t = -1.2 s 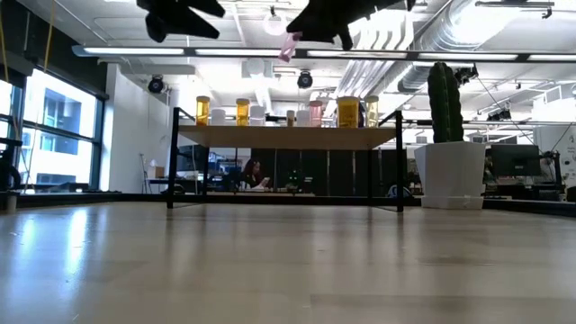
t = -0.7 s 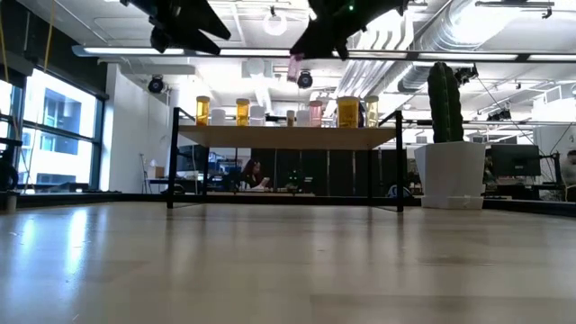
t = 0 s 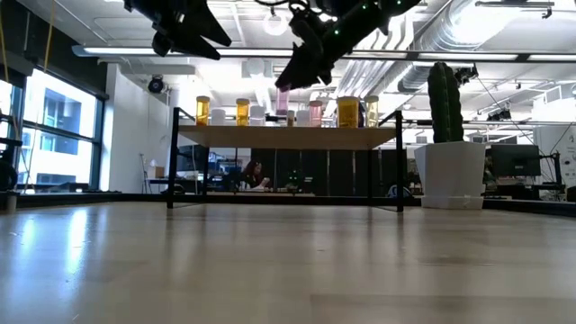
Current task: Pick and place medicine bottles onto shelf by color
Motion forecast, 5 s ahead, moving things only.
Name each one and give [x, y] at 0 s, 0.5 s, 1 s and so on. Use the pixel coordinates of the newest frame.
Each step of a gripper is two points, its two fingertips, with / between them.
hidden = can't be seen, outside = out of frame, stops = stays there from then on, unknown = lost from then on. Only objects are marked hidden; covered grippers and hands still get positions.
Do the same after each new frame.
translucent pink medicine bottle: [282, 101] [291, 112] stops
robot's left gripper: [221, 57]/[230, 46] [222, 56]/[230, 46] [222, 56]/[230, 46] [223, 56]/[231, 44] [226, 50]/[230, 34] [206, 16]/outside [166, 18]/outside [143, 58]/[124, 32] [144, 78]/[124, 55] stops
robot's right gripper: [277, 86]/[280, 89] [284, 99]/[287, 101] [285, 100]/[288, 103] [285, 99]/[289, 103] [281, 91]/[286, 96] [276, 63]/[282, 69] outside outside outside outside outside/[438, 4]

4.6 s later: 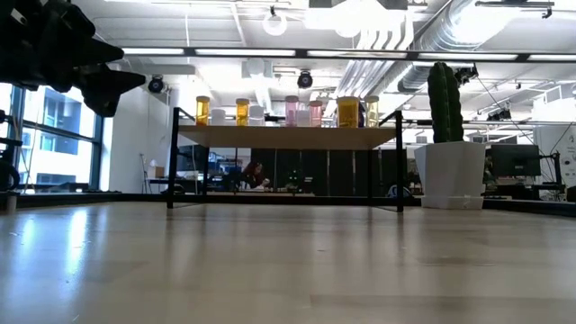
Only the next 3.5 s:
robot's right gripper: outside outside/[437, 13] [446, 62]/[440, 76] [457, 58]/[448, 74] [452, 86]/[448, 102] [453, 92]/[449, 107] stops

